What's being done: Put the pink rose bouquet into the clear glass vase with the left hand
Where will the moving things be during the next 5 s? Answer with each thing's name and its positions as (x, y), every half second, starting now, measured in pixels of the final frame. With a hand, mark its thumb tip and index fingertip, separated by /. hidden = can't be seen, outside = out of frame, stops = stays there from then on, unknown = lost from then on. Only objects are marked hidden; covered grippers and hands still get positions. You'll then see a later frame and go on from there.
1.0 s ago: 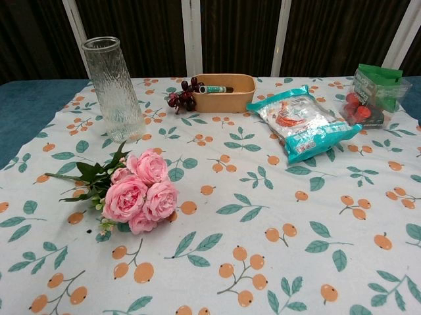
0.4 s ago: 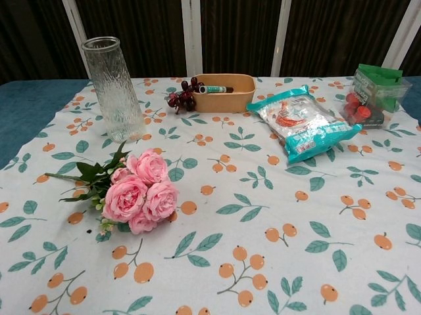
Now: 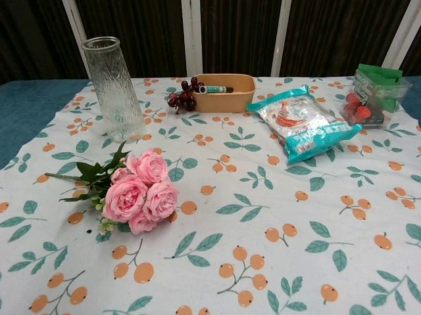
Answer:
pink rose bouquet: (126, 188) (126, 188) (126, 188) (130, 189) (135, 183) (148, 155) (128, 57) (72, 16) (87, 10) (117, 10) (98, 10)
left robot hand: outside (8, 180)/(47, 112) (80, 195)/(116, 133) (103, 203)/(149, 147) (118, 204)/(146, 156) (132, 177)/(154, 131) (125, 102)/(141, 36) outside outside outside outside

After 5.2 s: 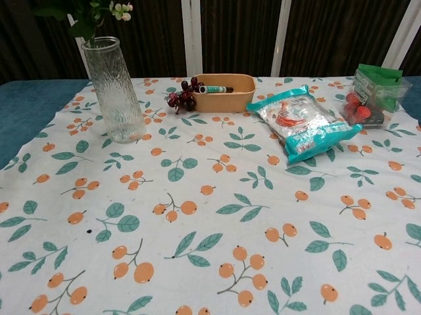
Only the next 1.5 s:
pink rose bouquet: (86, 10) (67, 26) stops

